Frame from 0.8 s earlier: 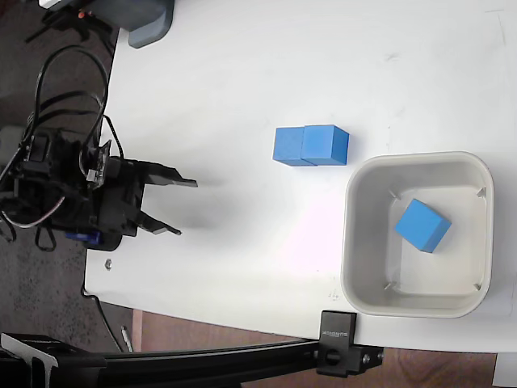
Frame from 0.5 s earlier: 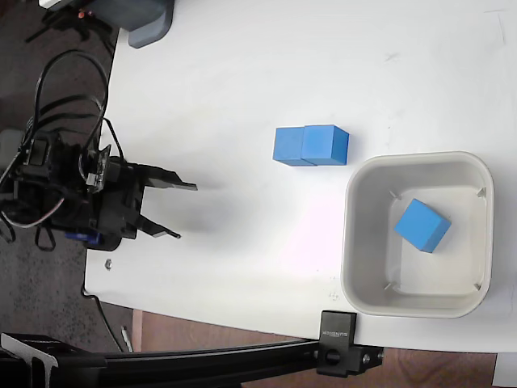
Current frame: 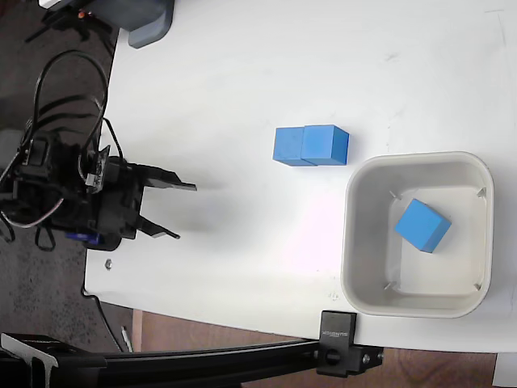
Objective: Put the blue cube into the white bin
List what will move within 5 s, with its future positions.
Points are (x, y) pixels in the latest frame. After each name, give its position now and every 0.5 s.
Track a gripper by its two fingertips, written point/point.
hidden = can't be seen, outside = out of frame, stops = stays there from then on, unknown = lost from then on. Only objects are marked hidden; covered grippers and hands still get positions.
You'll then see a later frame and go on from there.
blue cube: (296, 146) (296, 146) (296, 146) (296, 146) (296, 146) (296, 146) (295, 146) (293, 146) (275, 143) (270, 151) (356, 214)
black robot gripper: (196, 188)/(179, 238) (224, 145)/(210, 201) (253, 124)/(238, 180) (276, 114)/(261, 168) (288, 115)/(273, 168) (298, 118)/(284, 170) (305, 124)/(294, 169) (305, 127)/(297, 167) (286, 124)/(279, 166) (279, 130)/(274, 178) (368, 189)/(360, 245)

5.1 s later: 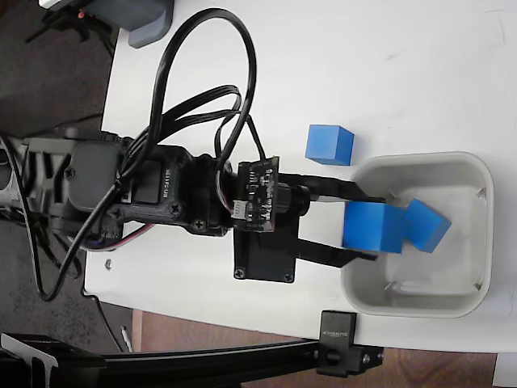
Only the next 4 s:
blue cube: (373, 227) (438, 249) (452, 254) stops
blue cube: (422, 226) (416, 215) stops
black robot gripper: (385, 200)/(377, 258) (349, 196)/(331, 265) (233, 166)/(212, 225) (190, 179)/(173, 231) (193, 187)/(176, 236) (195, 191)/(178, 240) stops

